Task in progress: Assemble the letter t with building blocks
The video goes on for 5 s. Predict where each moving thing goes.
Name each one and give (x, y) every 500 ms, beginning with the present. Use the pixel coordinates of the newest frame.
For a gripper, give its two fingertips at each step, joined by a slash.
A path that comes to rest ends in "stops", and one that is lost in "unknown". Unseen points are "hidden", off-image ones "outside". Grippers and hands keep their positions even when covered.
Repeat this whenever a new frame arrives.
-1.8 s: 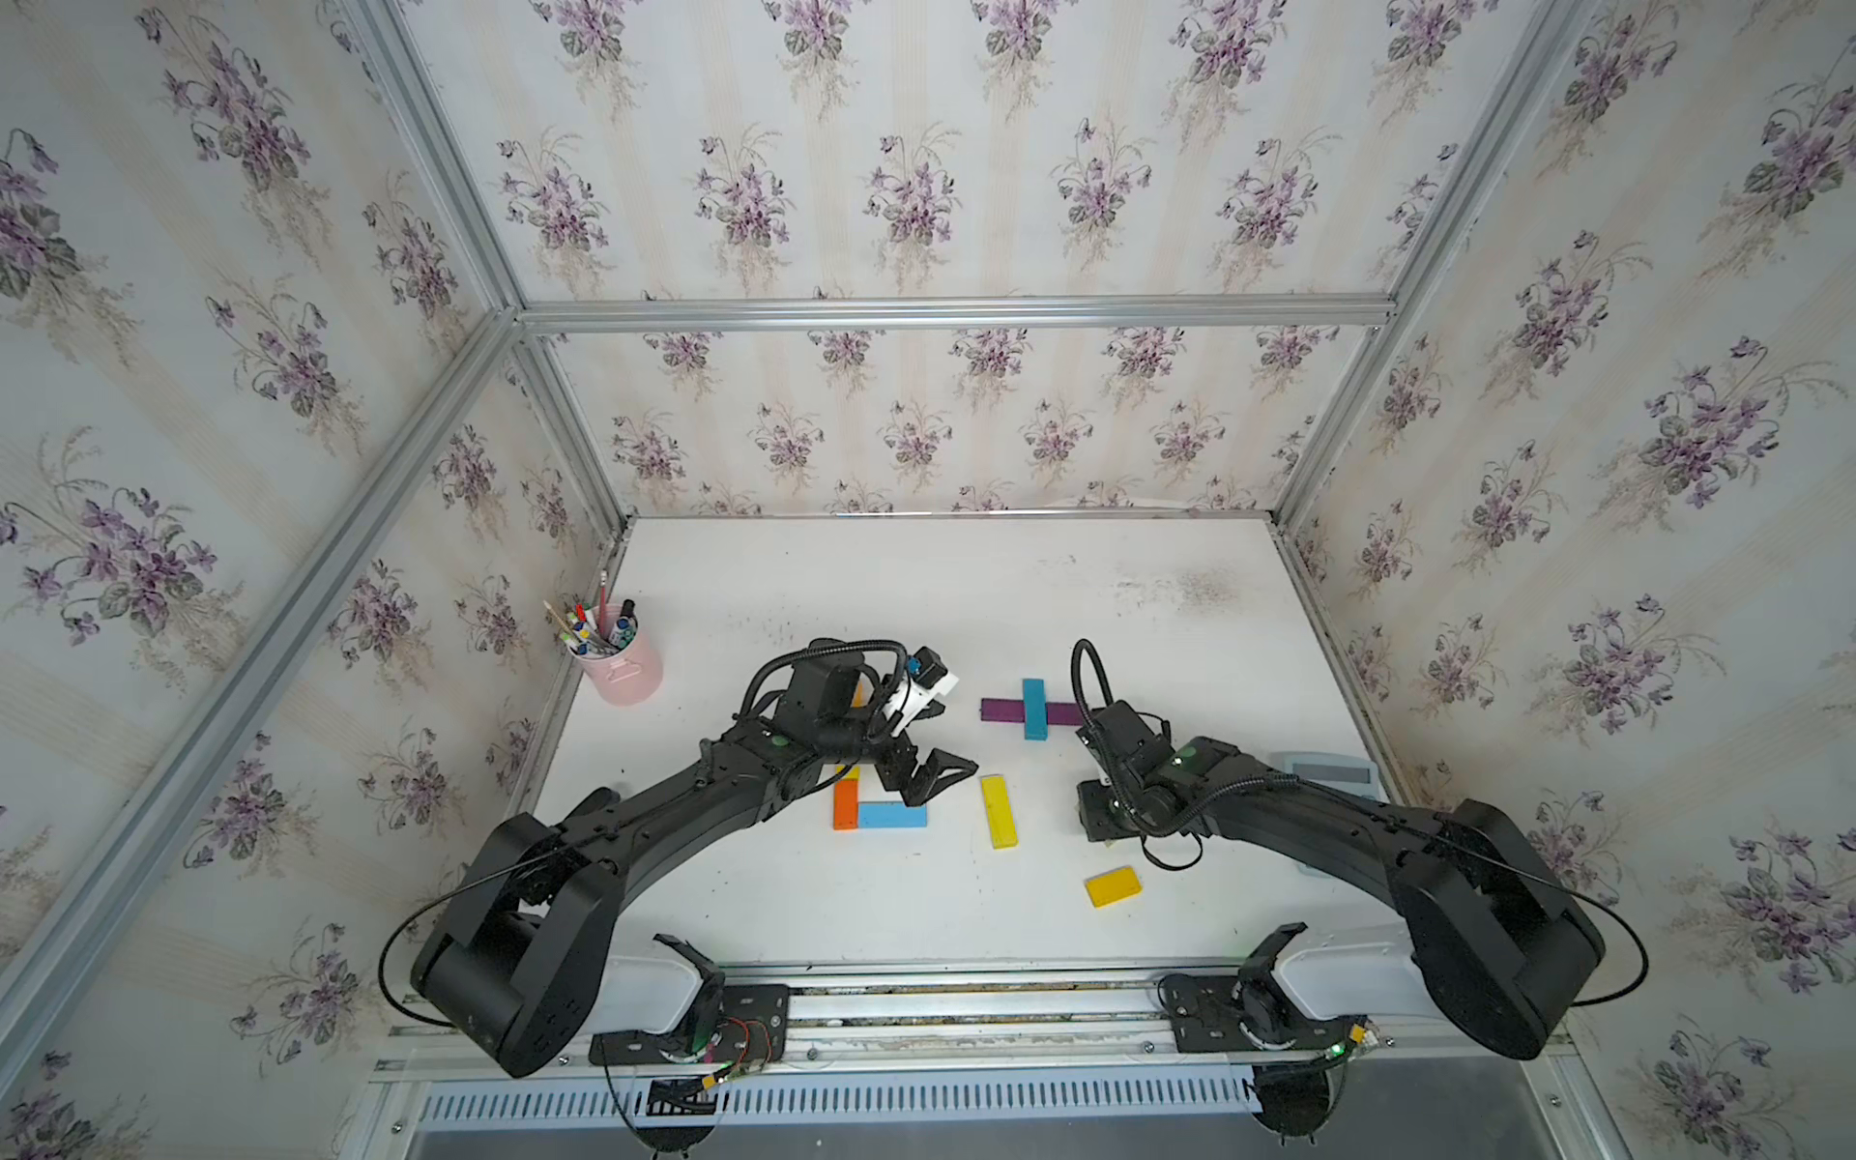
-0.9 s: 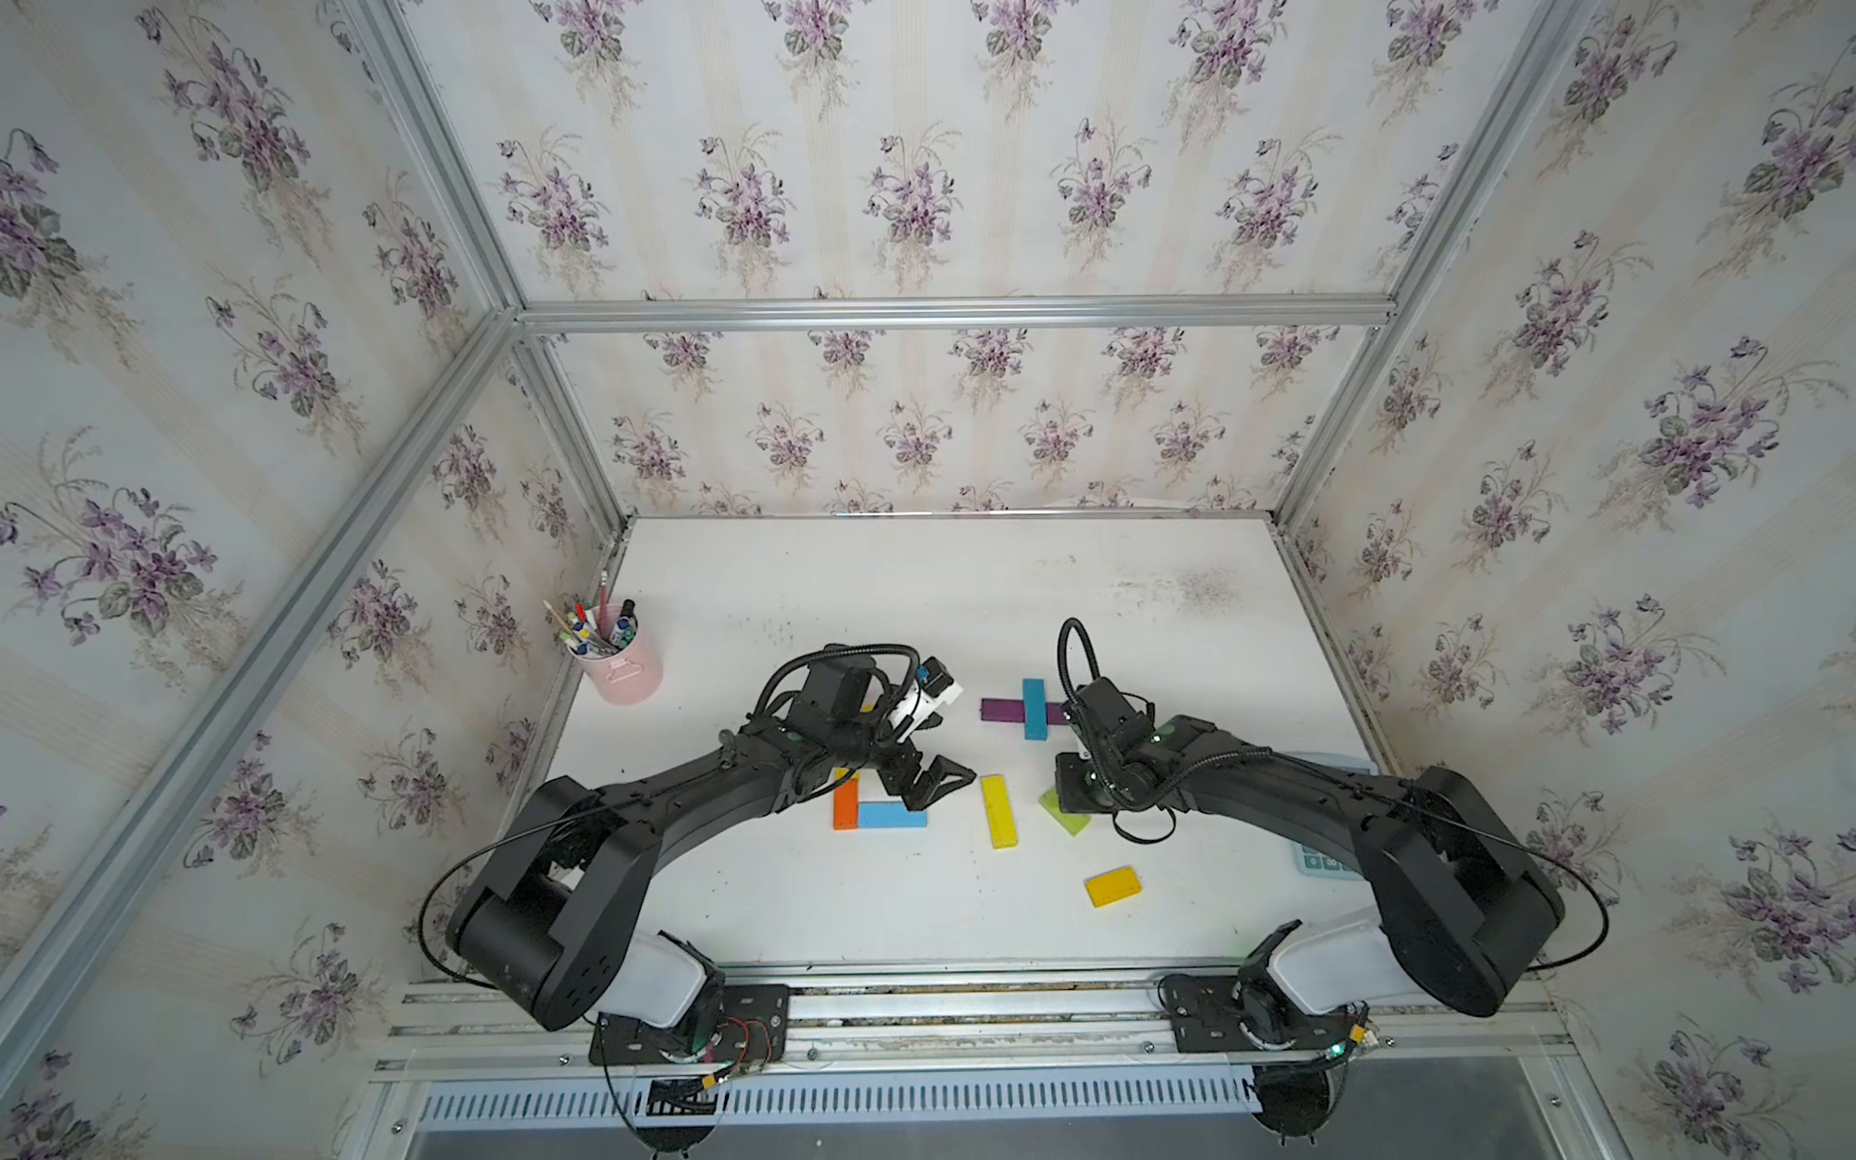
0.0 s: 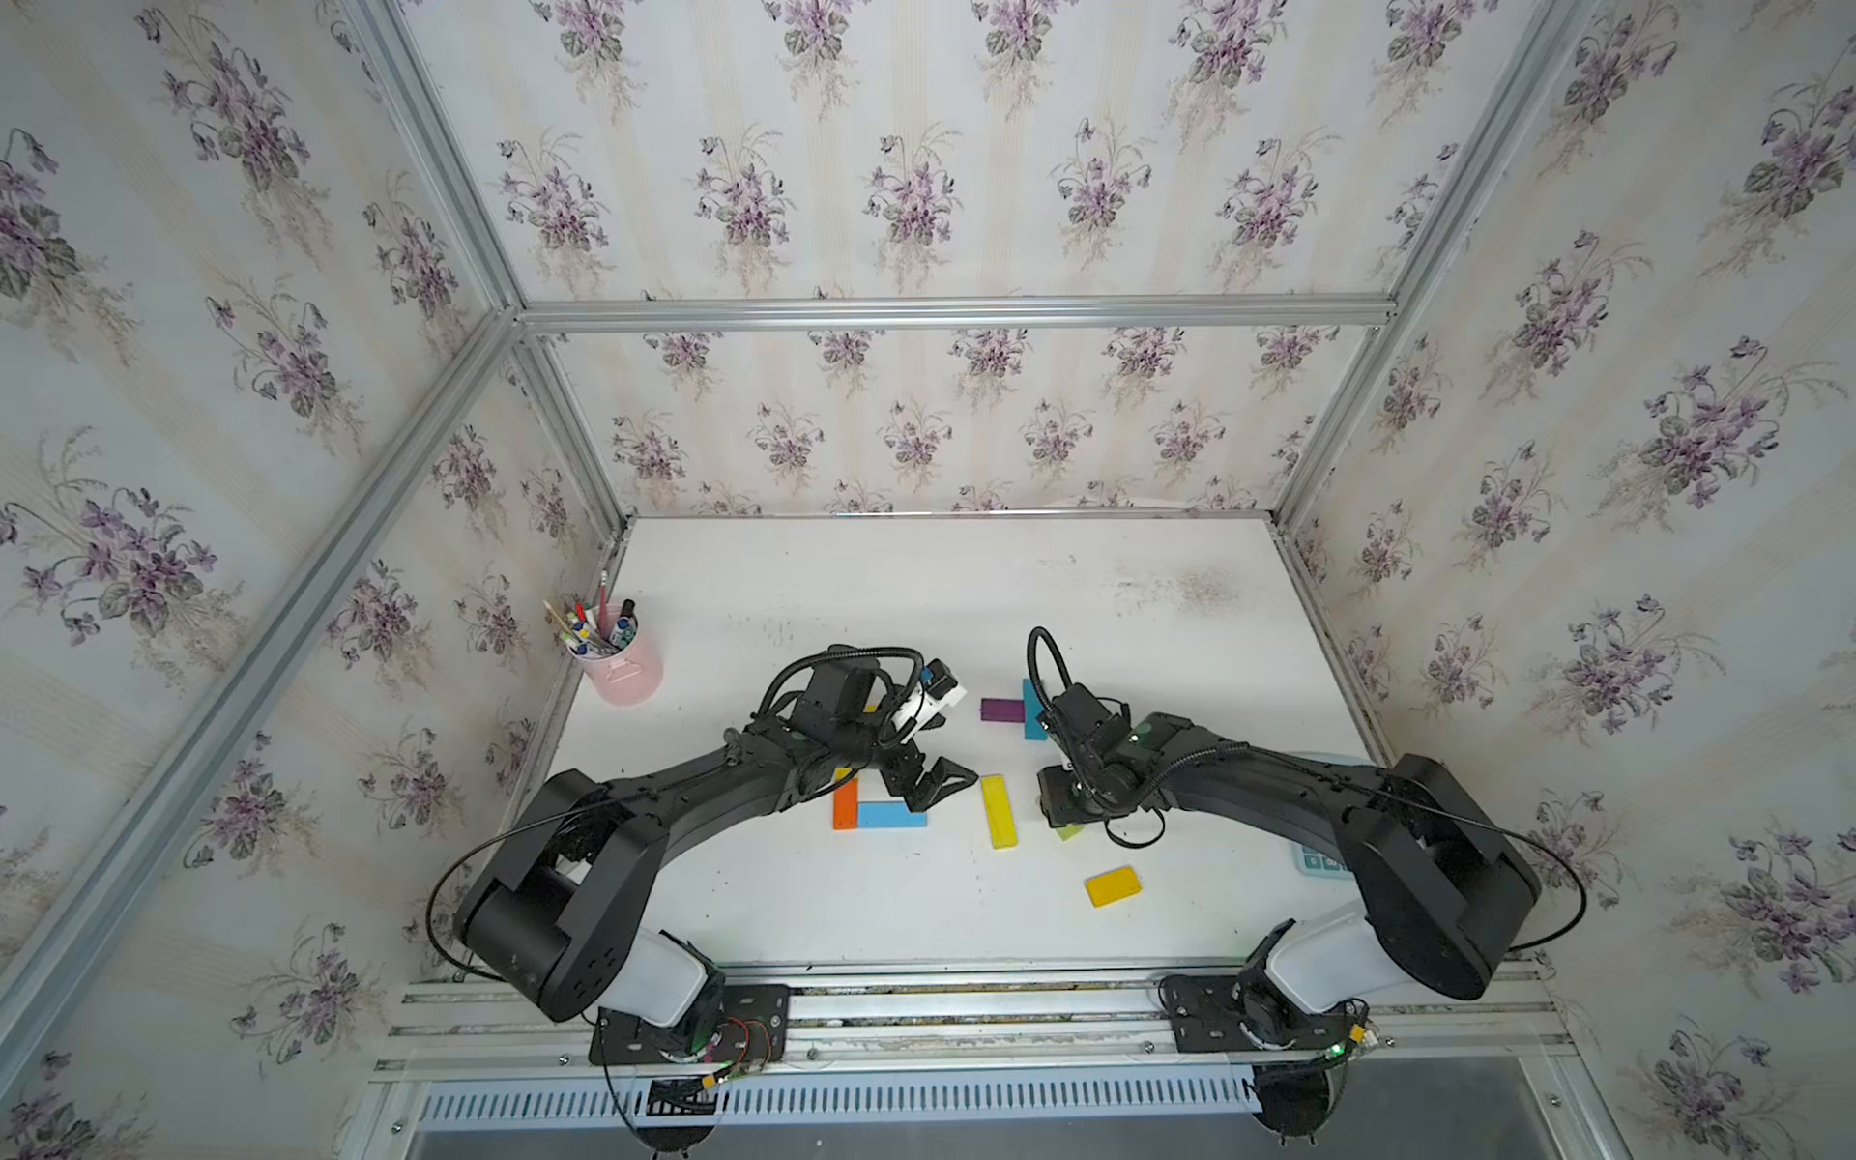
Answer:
lime green block: (1061, 815) hidden hidden (1035, 768) stops
robot's left gripper: (944, 723)/(975, 779) (944, 723)/(975, 779) (940, 736)/(968, 796) (957, 746)/(974, 817) stops
robot's right gripper: (1043, 807)/(1081, 801) (1047, 818)/(1079, 810) (1039, 807)/(1058, 805) (1026, 774)/(1044, 775) (1030, 765)/(1048, 766) stops

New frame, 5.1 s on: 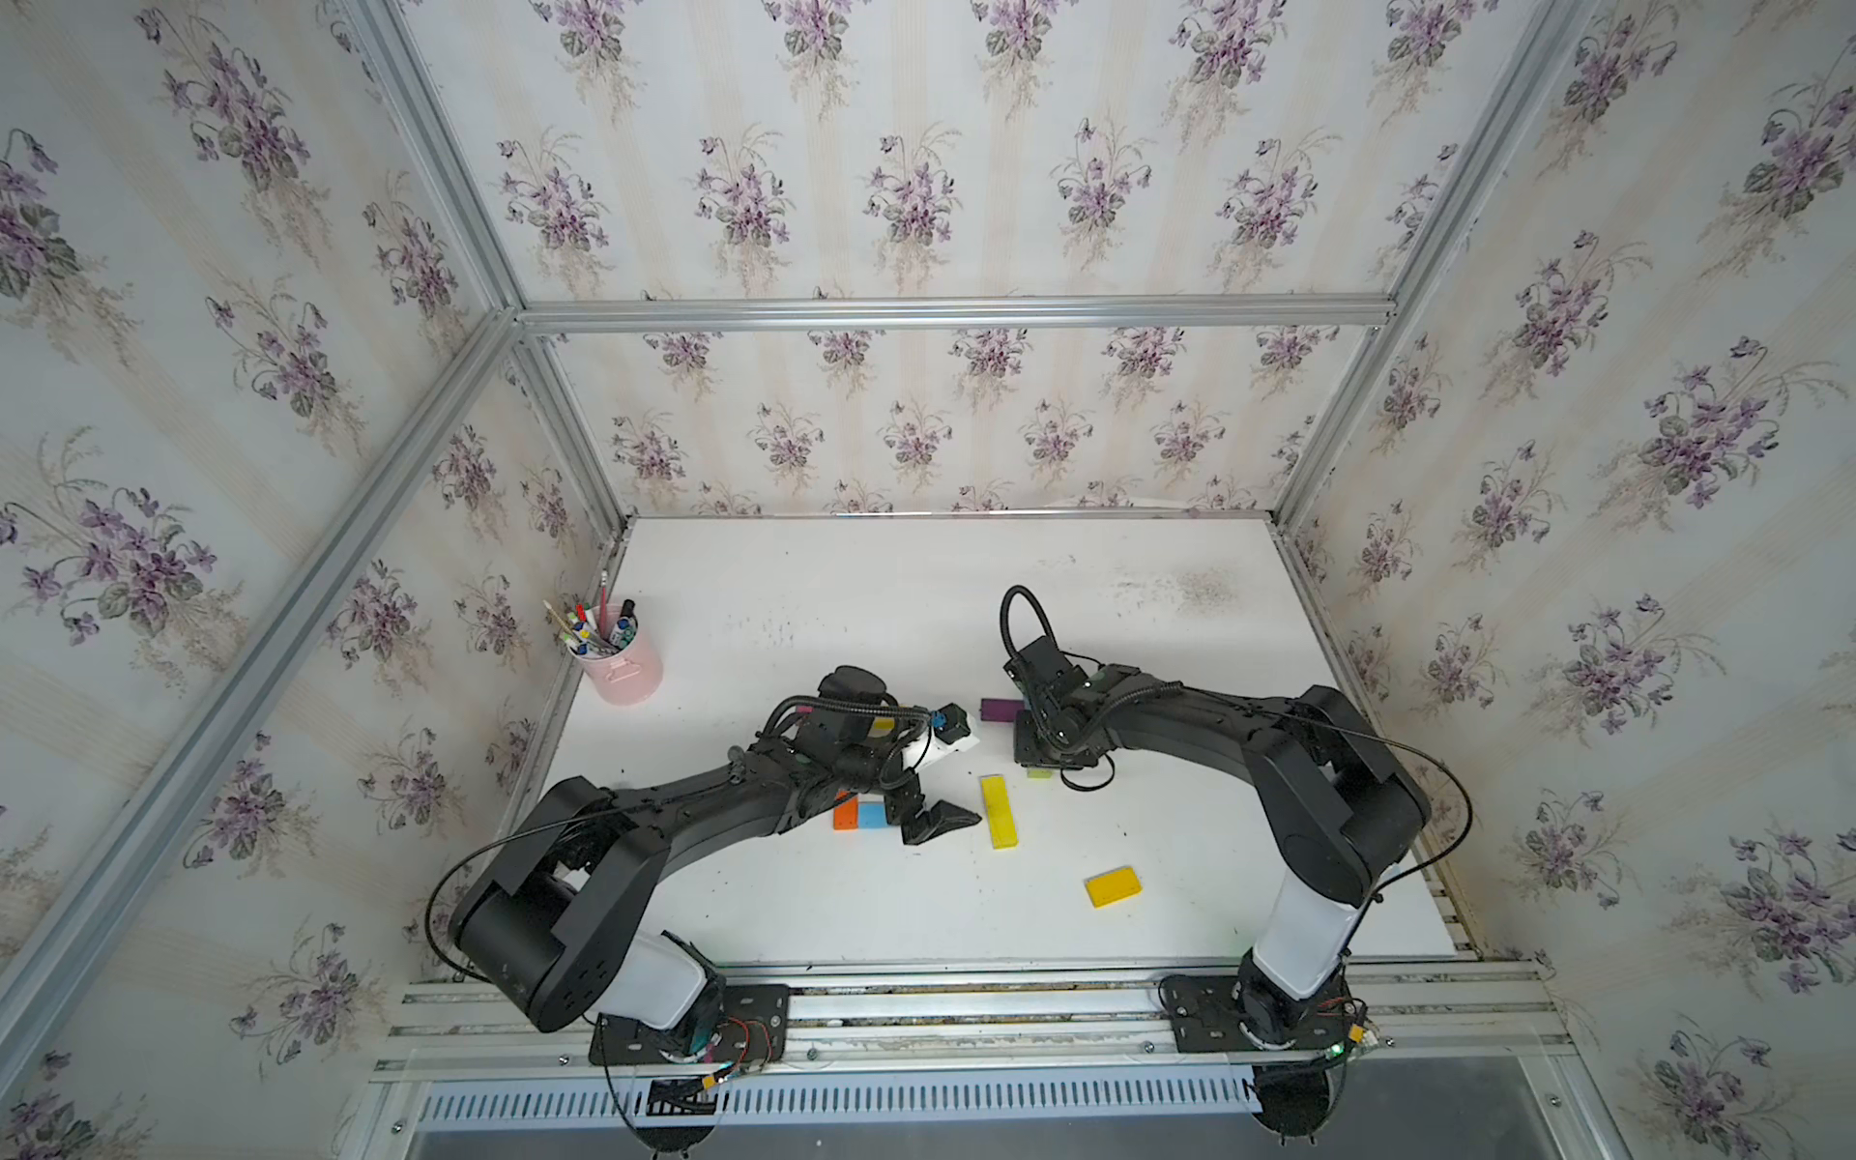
robot's right gripper: (1028, 757)/(1051, 758) (1013, 750)/(1057, 753) (1007, 748)/(1078, 751) (1056, 784)/(1126, 785) (1100, 746)/(1168, 744) (1111, 811)/(1149, 831) (1100, 877)/(1146, 906) (1093, 868)/(1136, 901) (1087, 854)/(1126, 884) (1076, 861)/(1105, 878) (1071, 876)/(1099, 887)

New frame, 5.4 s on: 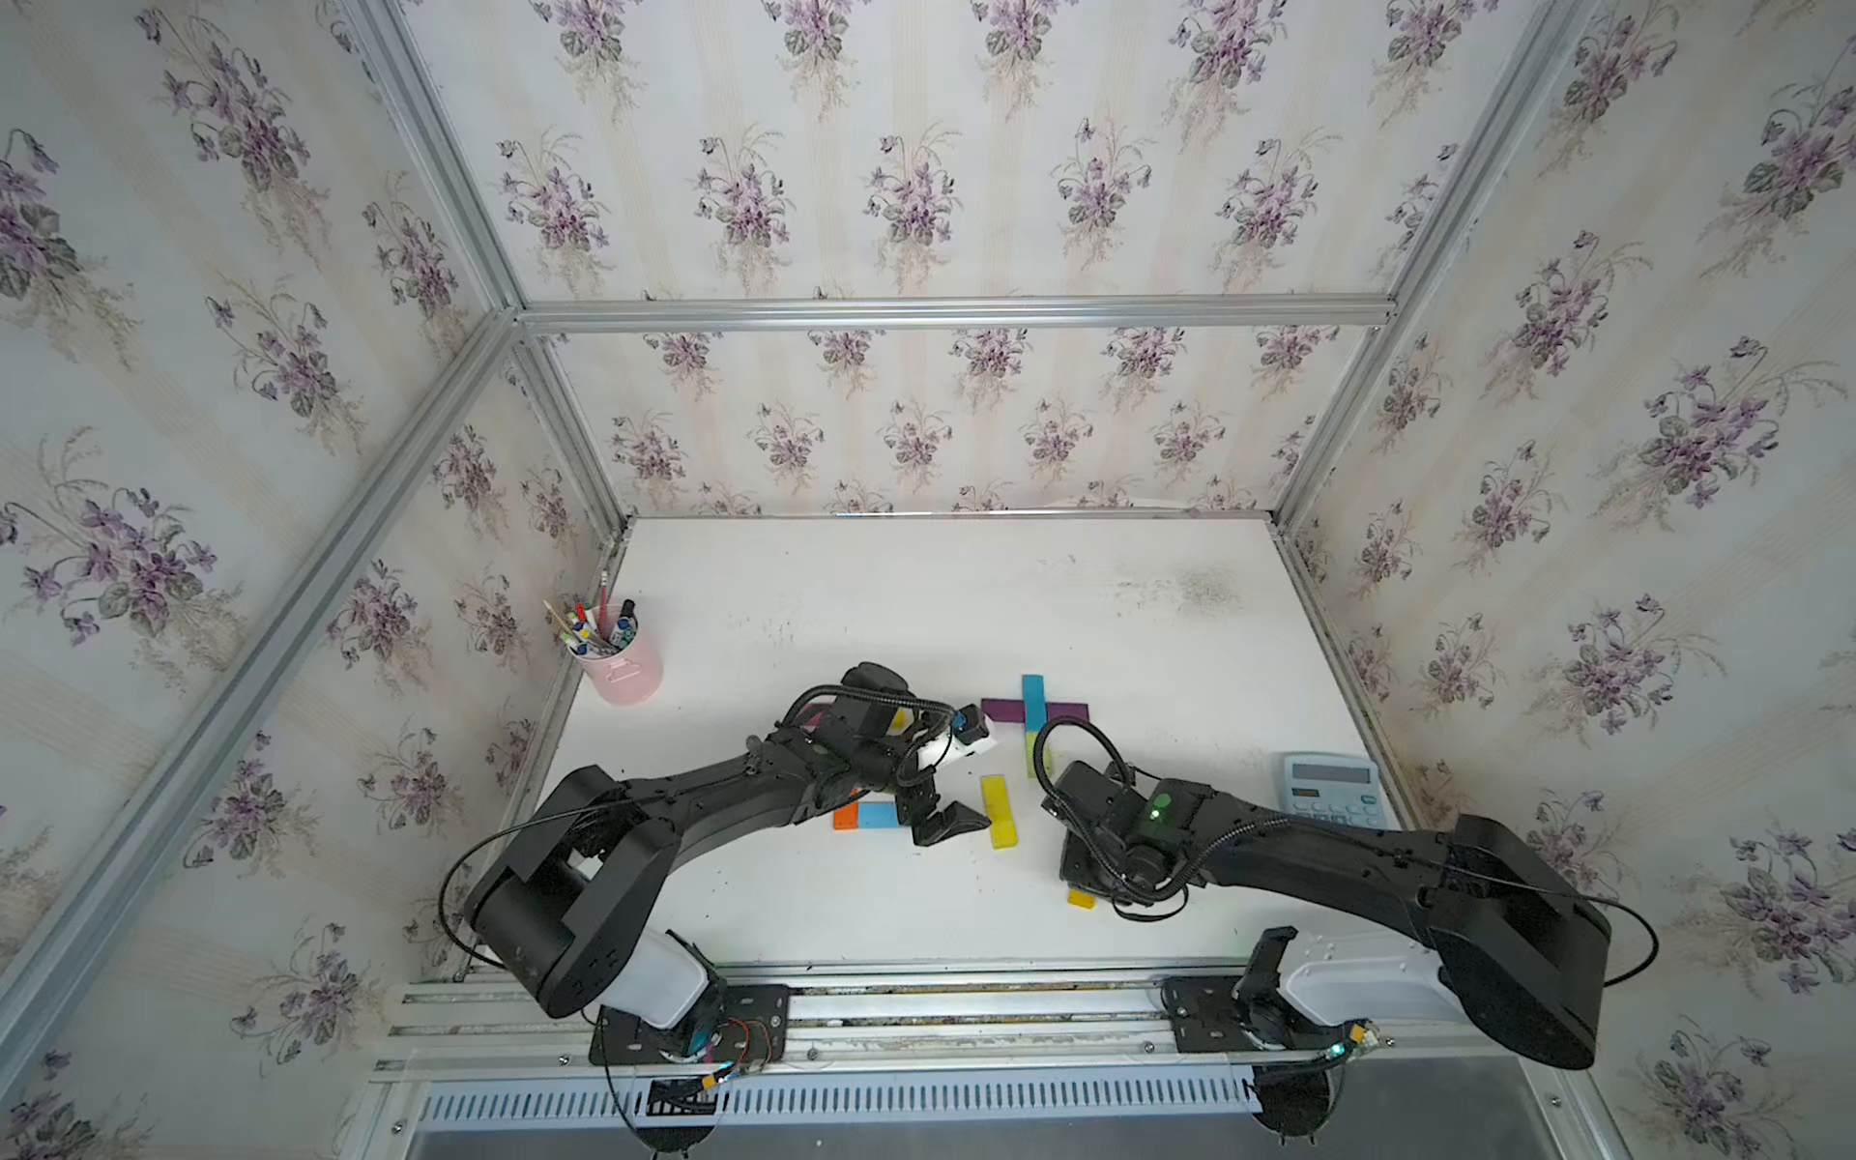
short amber block: (1082, 882) (1067, 832) (1058, 821) (1048, 811) stops
robot's right gripper: (1074, 874)/(1094, 880) (1061, 825)/(1081, 827) (1049, 808)/(1069, 809) (1038, 803)/(1057, 804) (1035, 800)/(1053, 801) stops

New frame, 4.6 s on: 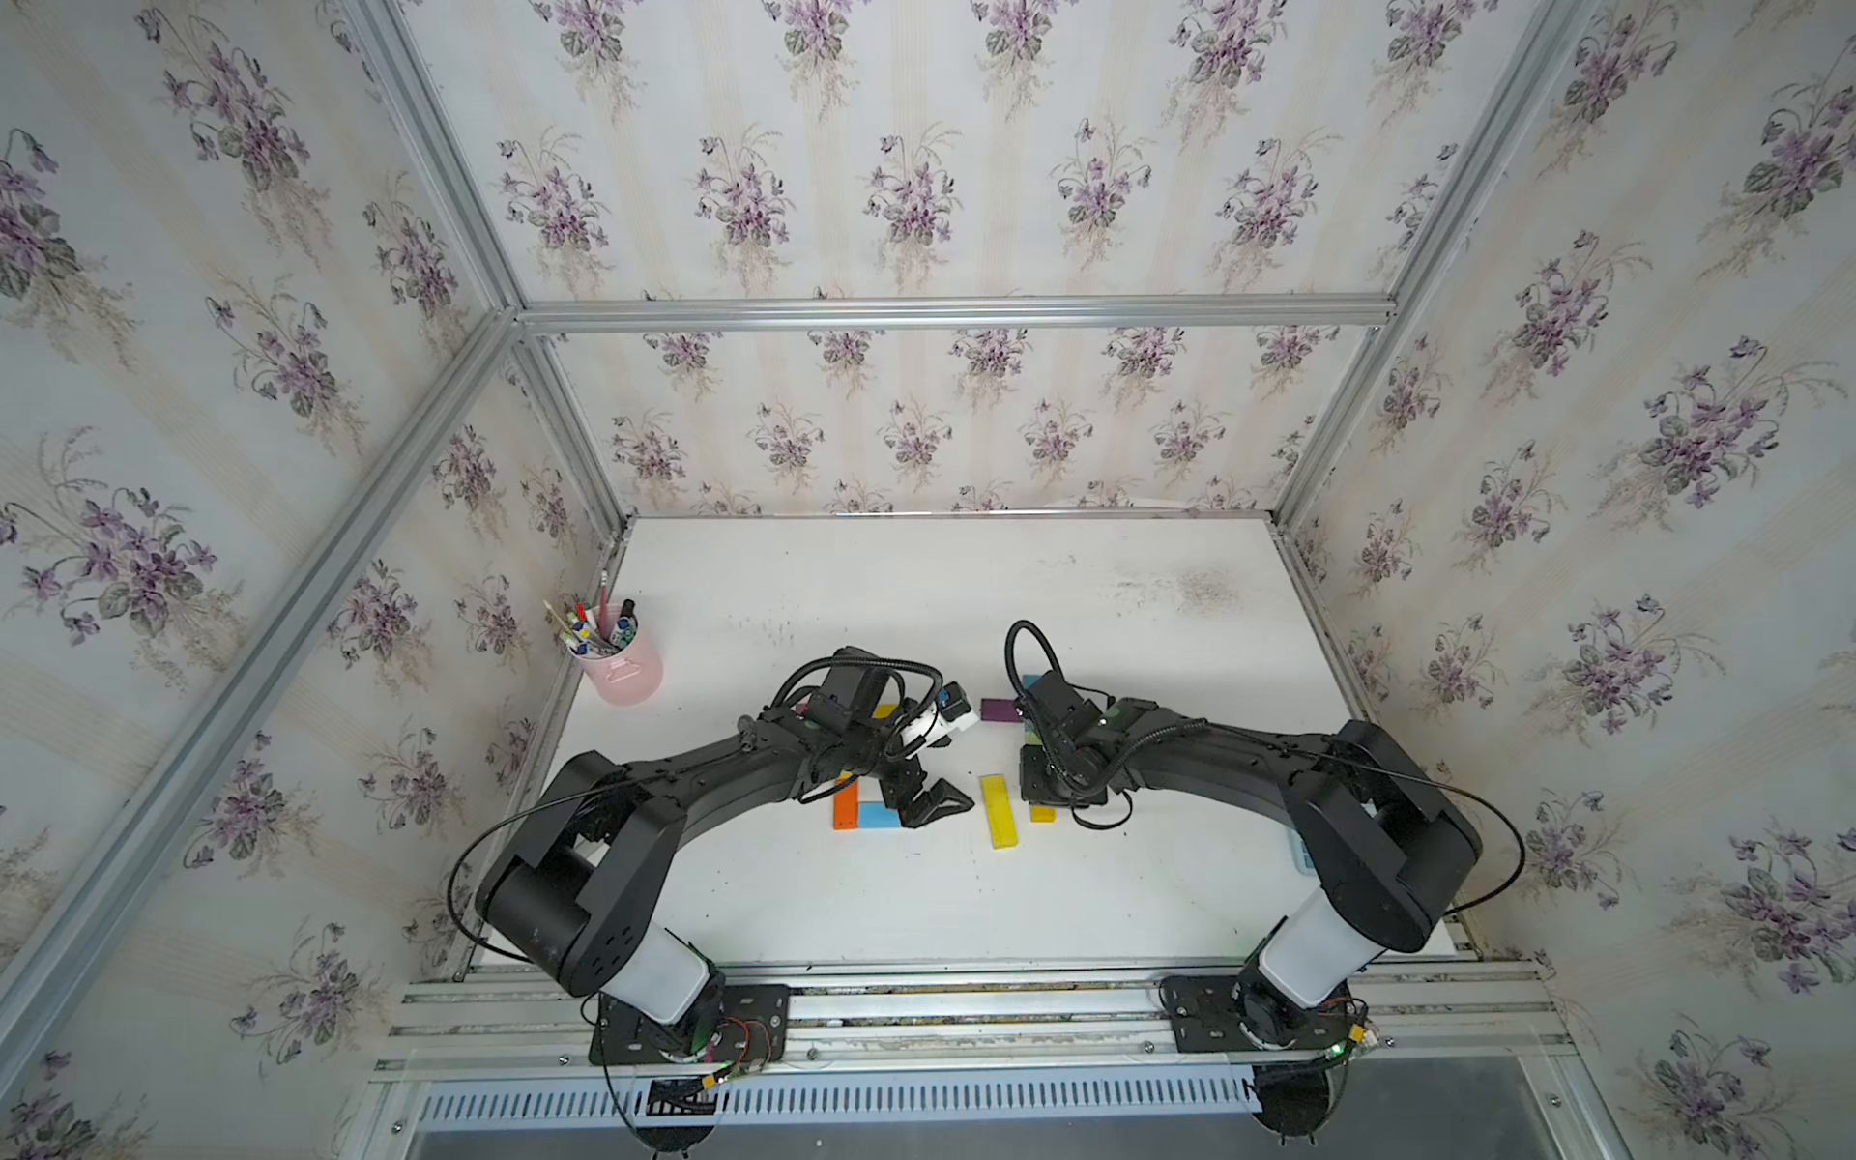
long yellow block: (998, 812) (998, 812) (998, 812) (998, 812) (998, 812) (998, 812) (998, 812) (998, 812) (998, 811) (1006, 790) (1051, 761)
robot's left gripper: (949, 744)/(970, 805) (949, 744)/(971, 805) (950, 744)/(972, 805) (948, 741)/(970, 802) (933, 751)/(959, 815) (914, 782)/(945, 840) (907, 791)/(941, 847) (906, 791)/(940, 847) (905, 793)/(939, 849) (905, 792)/(938, 849) (917, 771)/(949, 830)
robot's right gripper: (1031, 789)/(1051, 790) (1031, 787)/(1053, 788) (1027, 785)/(1057, 788) (1020, 756)/(1060, 759) (1021, 794)/(1055, 790) (989, 799)/(1020, 792) (977, 805)/(1011, 796) (981, 817)/(1012, 808) (984, 807)/(1002, 802) (979, 794)/(996, 788) (1051, 732)/(1067, 722)

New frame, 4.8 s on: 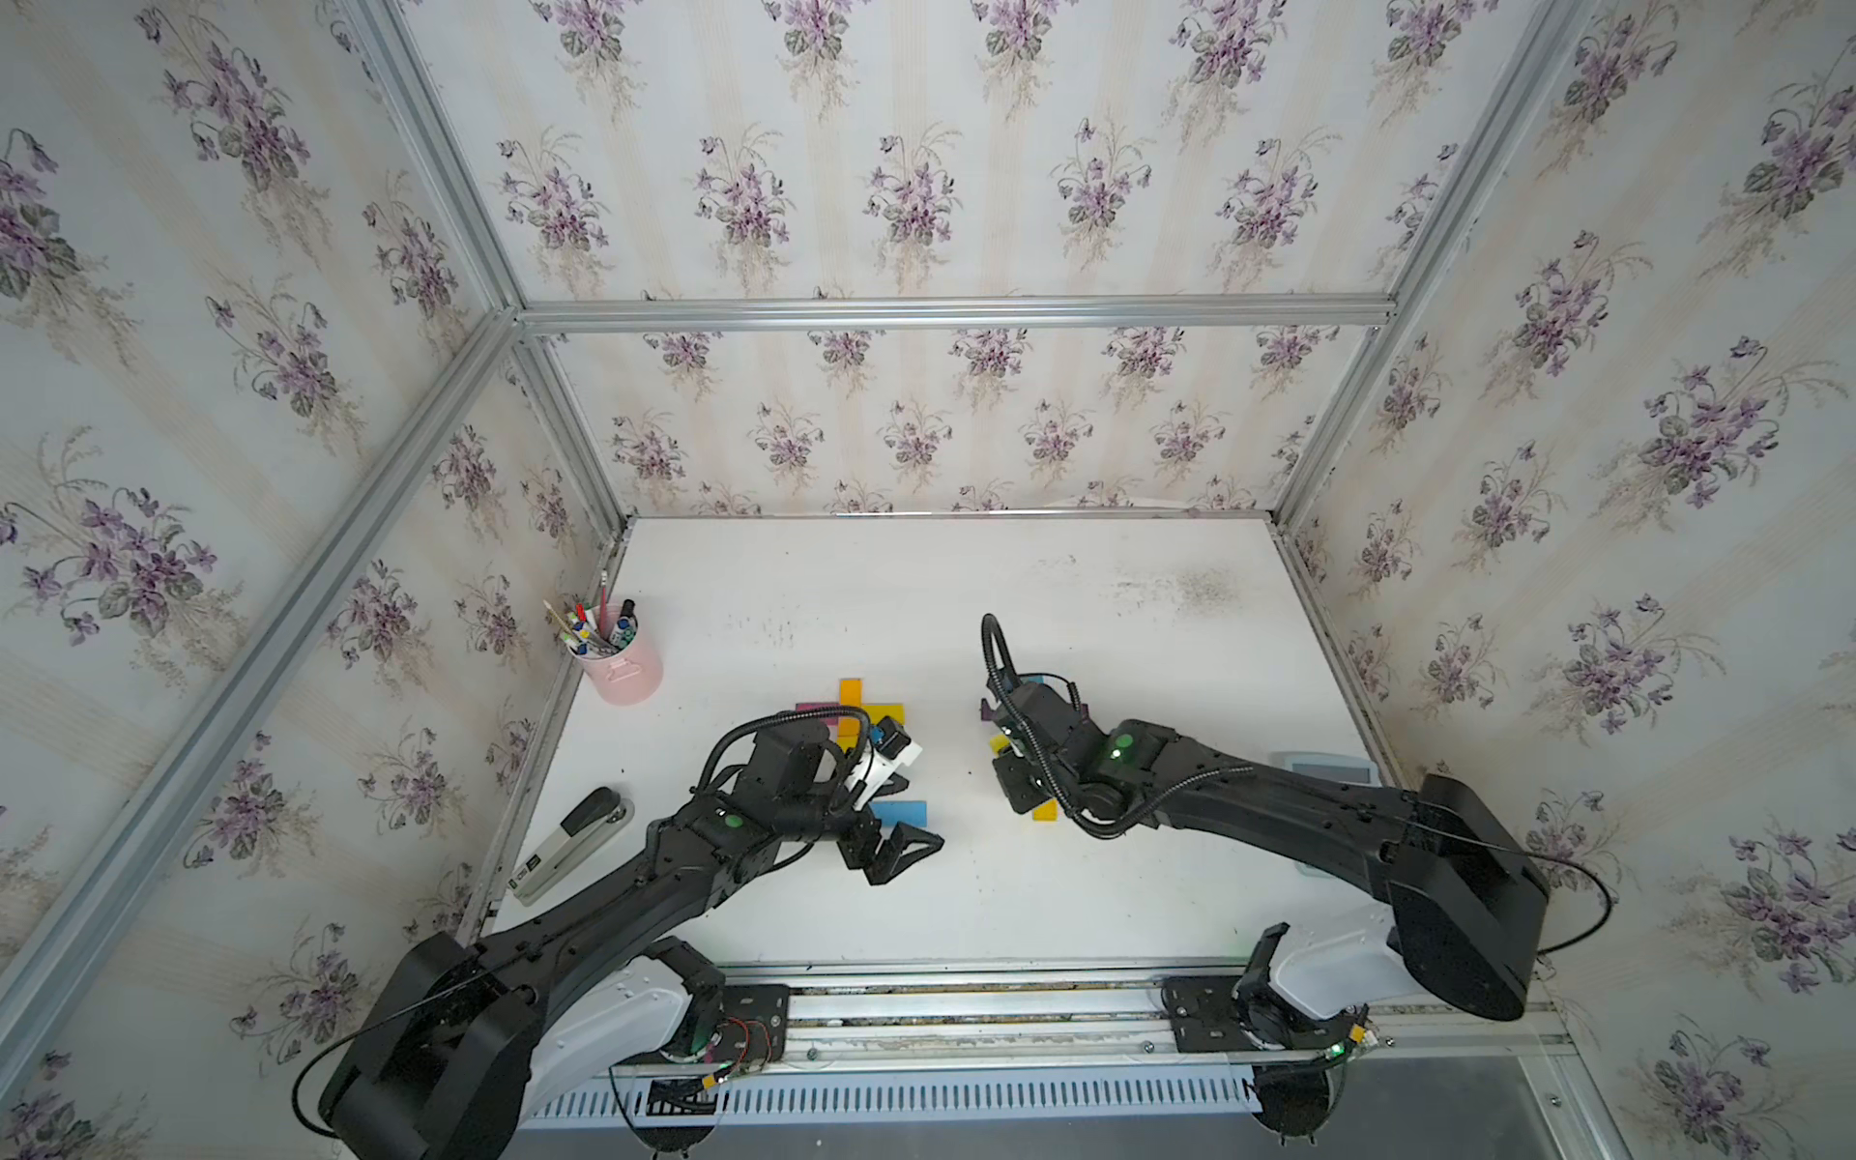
long yellow block: (1015, 768) (1092, 753) (1126, 787) (1120, 828) (1110, 819) (1101, 813) stops
robot's left gripper: (908, 786)/(941, 844) (931, 759)/(960, 818) (947, 748)/(971, 808) (944, 758)/(968, 817) stops
robot's right gripper: (1006, 763)/(1022, 754) (1092, 761)/(1103, 743) (1117, 806)/(1120, 786) (1118, 825)/(1118, 805) (1105, 821)/(1104, 802) (1093, 819)/(1092, 800) (1089, 820)/(1088, 802) (1086, 820)/(1084, 801) (1085, 822)/(1083, 796) (1091, 816)/(1094, 739) (1114, 702)/(1187, 669)

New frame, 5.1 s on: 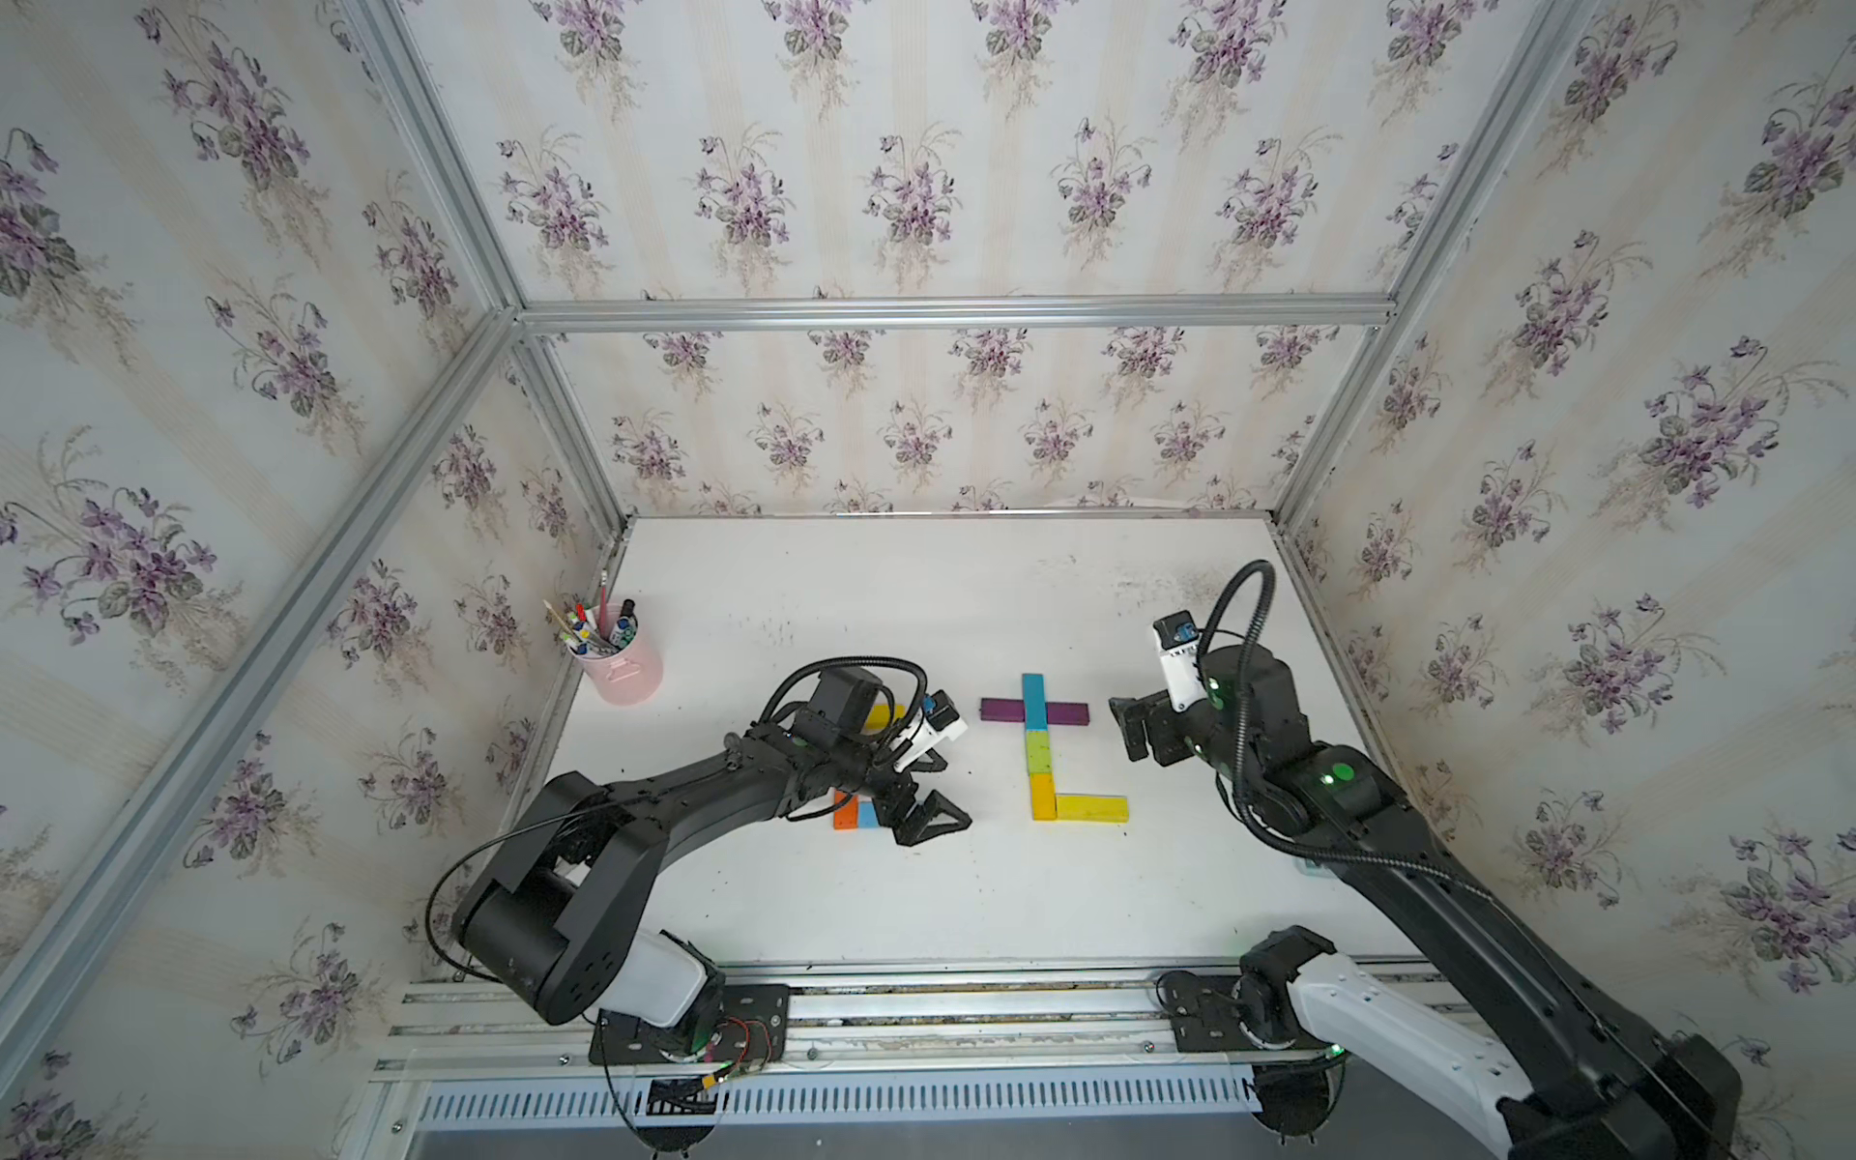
robot's left gripper: (945, 768)/(968, 823) (963, 781)/(981, 843) (971, 781)/(988, 842) (973, 781)/(989, 842) (973, 781)/(989, 842) (973, 781)/(989, 842) (972, 783)/(988, 844) (972, 784)/(988, 844) (989, 799)/(1014, 866) (1001, 752)/(1046, 813) (993, 751)/(1045, 804)
robot's right gripper: (1114, 703)/(1186, 677) (1128, 711)/(1169, 714) (1143, 792)/(1180, 803) (1139, 797)/(1175, 807) (1134, 798)/(1172, 808) (1132, 798)/(1171, 808) (1131, 797)/(1171, 807) (1132, 789)/(1172, 799) (1133, 778)/(1172, 788) (1120, 757)/(1160, 764) (1118, 767)/(1159, 772)

